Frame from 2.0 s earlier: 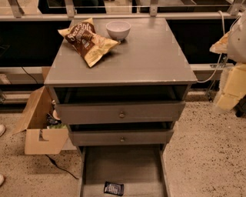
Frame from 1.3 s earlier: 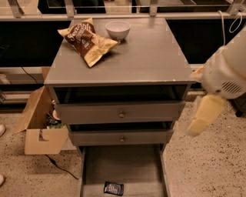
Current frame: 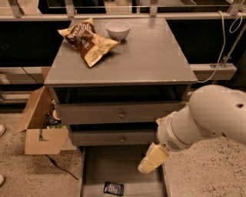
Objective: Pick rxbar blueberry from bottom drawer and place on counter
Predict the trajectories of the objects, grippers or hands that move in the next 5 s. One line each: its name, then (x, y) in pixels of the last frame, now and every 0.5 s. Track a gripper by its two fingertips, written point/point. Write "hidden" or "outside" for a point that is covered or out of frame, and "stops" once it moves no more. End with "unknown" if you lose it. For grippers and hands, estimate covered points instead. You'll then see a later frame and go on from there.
robot gripper: (156, 121)/(140, 170) (147, 133)/(133, 180) (137, 145)/(125, 189) (130, 153)/(120, 195) (129, 154)/(120, 195) (124, 159)/(119, 195) (120, 165)/(117, 195) (119, 167)/(117, 195) (119, 166)/(116, 195) (118, 164)/(114, 195) (117, 164)/(113, 195)

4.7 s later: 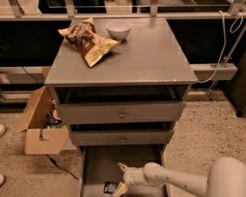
dark blue rxbar blueberry: (114, 189) (114, 189) (114, 189) (114, 188) (115, 184) (116, 180) (116, 180) (122, 171) (133, 164) (133, 166) (134, 164)
robot gripper: (118, 163)/(114, 195) (116, 165)/(112, 195) (115, 167)/(111, 195) (114, 167)/(110, 195) (113, 169)/(109, 188) (112, 171)/(110, 184) (111, 173)/(109, 184) (117, 163)/(115, 175) (128, 155)/(127, 168) (126, 157)/(126, 171) (127, 155)/(127, 169)

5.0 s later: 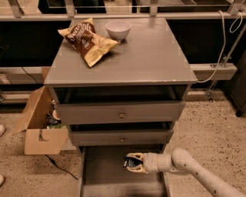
dark blue rxbar blueberry: (134, 164) (139, 153) (140, 138) (145, 131) (155, 113) (161, 87) (162, 68) (158, 59) (154, 51) (150, 45) (149, 43)
robot gripper: (127, 155)/(127, 169) (131, 144)/(131, 158) (130, 128)/(131, 144) (134, 121)/(135, 137) (143, 103)/(144, 119) (150, 76)/(150, 93) (151, 57)/(151, 75) (149, 48)/(148, 65) (145, 40)/(145, 56) (142, 34)/(142, 49) (140, 33)/(141, 48)

